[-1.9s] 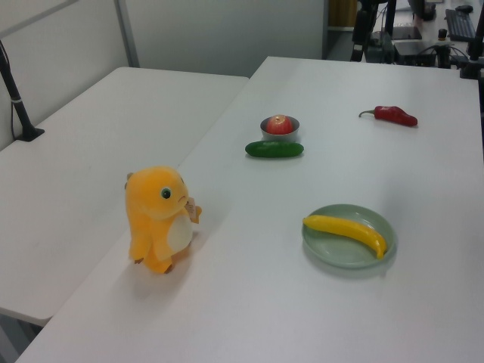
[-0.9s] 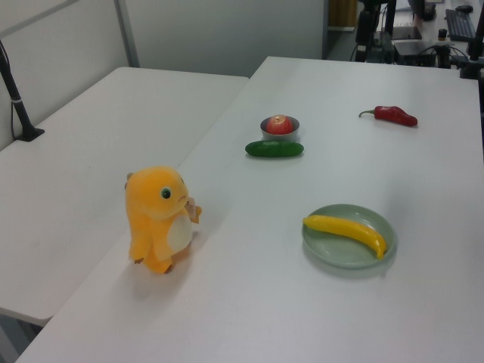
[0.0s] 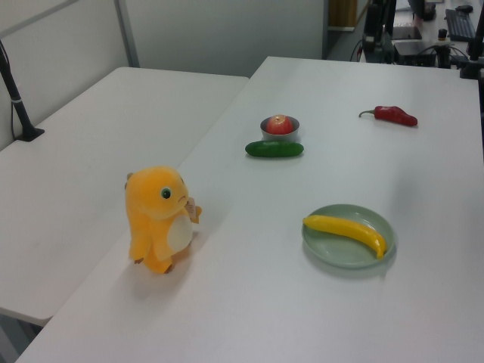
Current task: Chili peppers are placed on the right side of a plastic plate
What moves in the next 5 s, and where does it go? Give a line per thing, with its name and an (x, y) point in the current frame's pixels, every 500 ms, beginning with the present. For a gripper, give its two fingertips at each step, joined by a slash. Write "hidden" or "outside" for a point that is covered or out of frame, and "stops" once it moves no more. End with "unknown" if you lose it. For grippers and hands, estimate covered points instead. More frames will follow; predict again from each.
red chili pepper: (392, 116) (392, 116) (392, 116) (392, 116) (392, 116) (392, 115) (393, 114) (393, 114) (392, 111) (391, 99) (391, 83)
gripper: (376, 41)/(369, 51) (380, 38)/(370, 48) (380, 61)/(369, 72) (388, 81)/(377, 94) (390, 95)/(379, 109) (394, 100)/(382, 114) (394, 108)/(389, 116) (393, 109)/(390, 116) (393, 108)/(390, 115) (391, 93)/(387, 100) (389, 76)/(386, 83)

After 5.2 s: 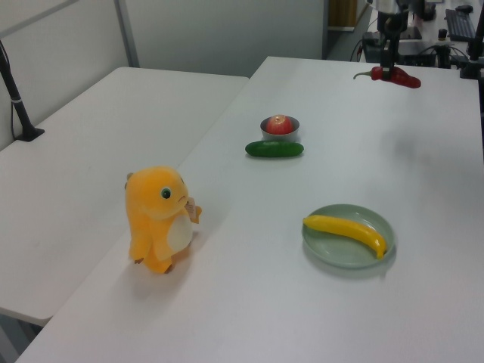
red chili pepper: (391, 76) (389, 83) (387, 120) (380, 165) (374, 187) (370, 197) stops
gripper: (390, 72)/(387, 78) (386, 76)/(385, 82) (376, 116)/(379, 121) (368, 164)/(371, 171) (363, 187)/(365, 195) (358, 188)/(360, 198) (356, 176)/(356, 192) (355, 142)/(351, 156) (366, 82)/(353, 93) (383, 41)/(364, 49) (387, 32)/(369, 41)

